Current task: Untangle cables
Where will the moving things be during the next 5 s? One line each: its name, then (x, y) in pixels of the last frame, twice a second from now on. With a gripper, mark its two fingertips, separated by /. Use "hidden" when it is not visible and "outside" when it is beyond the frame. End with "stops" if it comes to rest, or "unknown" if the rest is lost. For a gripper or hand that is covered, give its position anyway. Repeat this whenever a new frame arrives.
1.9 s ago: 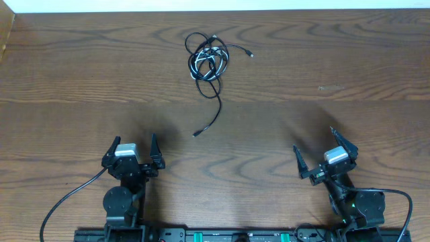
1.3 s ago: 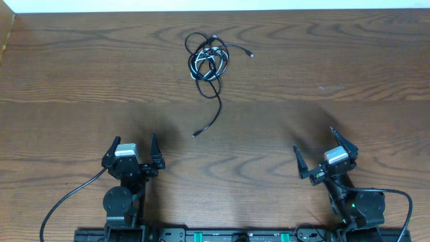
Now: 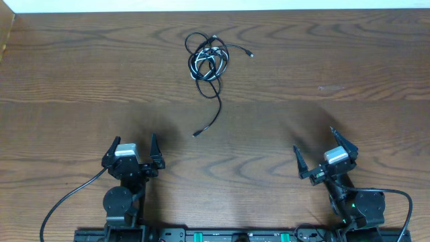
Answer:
robot's left gripper: (122, 138)/(155, 136) (122, 138)/(155, 136) (122, 138)/(155, 136) (122, 138)/(155, 136) (127, 140)/(158, 137) (133, 137)/(162, 134) (138, 136)/(167, 133) (140, 137)/(169, 134) (142, 138)/(170, 136) stops

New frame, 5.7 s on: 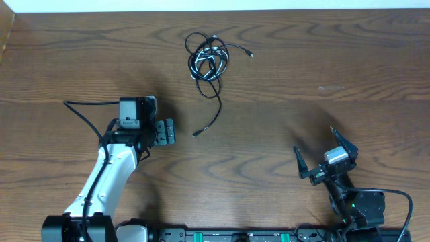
black cable: (210, 69) (210, 69) (210, 69) (210, 69) (210, 69) (210, 69) (210, 69) (210, 69) (210, 77) (212, 68) (215, 59)
white cable: (209, 63) (209, 63) (209, 63) (209, 63) (209, 63) (209, 63) (209, 63) (209, 63) (209, 70) (213, 62) (217, 55)
robot's left gripper: (145, 131)/(173, 129) (162, 120)/(189, 122) (171, 97)/(198, 97) (175, 83)/(202, 81) (179, 76)/(204, 73) (175, 74)/(201, 68) (182, 75)/(207, 68) (181, 81)/(205, 72) (187, 84)/(197, 81) (193, 84)/(194, 84) (191, 53)/(193, 53)

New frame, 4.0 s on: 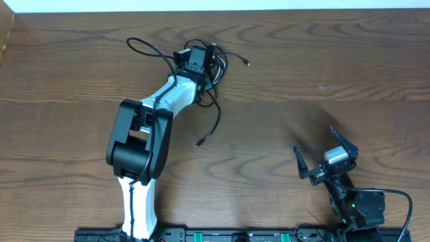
black cable: (210, 77) (212, 68) (215, 59) (232, 70) (253, 86) (266, 114) (265, 132) (260, 128) (257, 120) (256, 122) (253, 110)
white cable: (209, 70) (213, 62) (217, 55) (234, 66) (254, 83) (269, 113) (267, 129) (261, 125) (258, 117) (257, 121) (255, 107)
robot's left gripper: (187, 84)/(197, 81) (193, 84)/(194, 84) (191, 53)/(193, 53) (220, 58)/(222, 59) (233, 66)/(234, 68) (263, 90)/(264, 92) (258, 106)/(259, 107) (259, 103)/(260, 105) (255, 104)/(255, 106) (252, 109)/(252, 112) (244, 90)/(245, 92)
robot's right gripper: (295, 146)/(329, 131) (294, 146)/(329, 131) (294, 146)/(329, 131) (295, 146)/(329, 131) (298, 142)/(334, 126) (305, 151)/(342, 133) (288, 125)/(318, 109) (269, 129)/(291, 113) (283, 116)/(313, 109) (284, 114)/(315, 109) (273, 123)/(297, 107)

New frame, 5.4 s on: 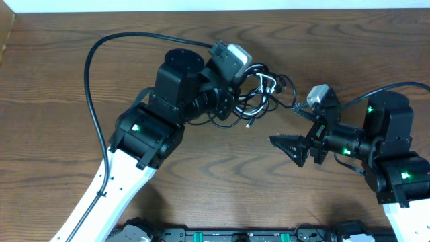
black cable: (253, 96) (261, 108) (262, 109) (261, 111) (254, 121) (255, 121) (264, 116) (266, 121) (276, 123) (263, 150) (258, 155)
white cable: (255, 90) (269, 101) (271, 96) (274, 96) (270, 99) (264, 110) (261, 121) (264, 125) (267, 131) (257, 153) (255, 158)
robot's left gripper: (244, 75)/(245, 76) (265, 86)/(267, 87) (274, 90)/(275, 91) (286, 95)/(287, 95) (287, 92)/(288, 92) (266, 76)/(286, 85) (236, 70)/(271, 86) (205, 82)/(239, 96) (231, 97)/(254, 122) (239, 102)/(259, 129) (229, 103)/(250, 130)
robot's right gripper: (271, 138)/(290, 110) (266, 133)/(283, 99) (262, 126)/(277, 95) (262, 122)/(273, 97) (258, 113)/(259, 109) (259, 111)/(259, 111) (263, 108)/(263, 108) (270, 102)/(270, 102) (279, 101)/(279, 100) (280, 109)/(282, 101) (279, 138)/(300, 121)

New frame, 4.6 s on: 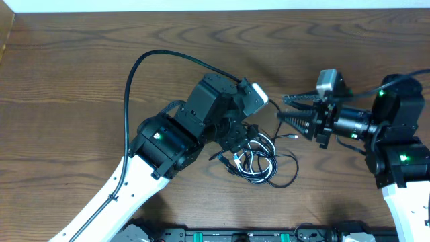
black cable: (260, 156) (258, 155) (255, 153) (254, 153) (254, 153) (253, 153) (245, 151) (246, 145) (264, 100) (276, 82) (287, 77)
white cable: (255, 158) (255, 158) (255, 157) (255, 157) (255, 157) (255, 157) (246, 157) (248, 151) (261, 104) (270, 86) (284, 75)
robot's left gripper: (237, 101)/(257, 128) (229, 104)/(250, 131) (203, 91)/(229, 109) (188, 87)/(215, 101) (185, 87)/(213, 101) (187, 87)/(214, 101) (187, 88)/(214, 102) (190, 89)/(217, 103) (218, 98)/(237, 111) (232, 104)/(248, 115) (248, 104)/(265, 120)
robot's right gripper: (279, 114)/(283, 102) (281, 140)/(304, 126) (276, 156)/(298, 149) (264, 168)/(282, 159) (265, 168)/(283, 160) (261, 165)/(279, 158) (258, 163)/(262, 161) (263, 156)/(263, 156) (279, 101)/(279, 101) (290, 89)/(290, 89) (301, 82)/(301, 82)

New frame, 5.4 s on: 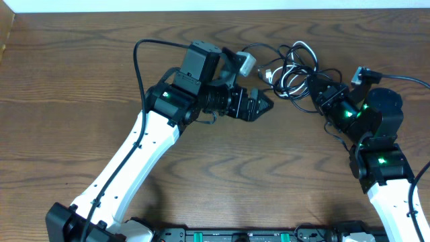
black cable: (292, 75) (287, 68) (282, 62) (275, 66) (273, 67) (266, 70) (255, 77) (245, 83) (249, 87) (249, 97) (242, 99)
white cable: (292, 71) (288, 66) (284, 62) (277, 66) (274, 68) (269, 72) (259, 78) (250, 83) (260, 82) (265, 86) (253, 89)
robot's left gripper: (248, 96)/(273, 104) (260, 95)/(286, 82) (264, 93)/(277, 73) (264, 86)/(271, 75) (263, 81)/(267, 75) (260, 75)/(261, 74) (247, 69)/(248, 69) (254, 71)/(255, 71) (270, 82)/(271, 83) (279, 92)/(279, 93) (261, 78)/(262, 79)
robot's right gripper: (309, 79)/(309, 79) (310, 68)/(310, 68) (298, 69)/(298, 69) (286, 71)/(286, 71) (283, 72)/(283, 72) (281, 74)/(279, 79) (275, 71)/(283, 93) (271, 79)/(288, 86) (269, 80)/(286, 87) (268, 82)/(283, 89) (265, 85)/(280, 92)

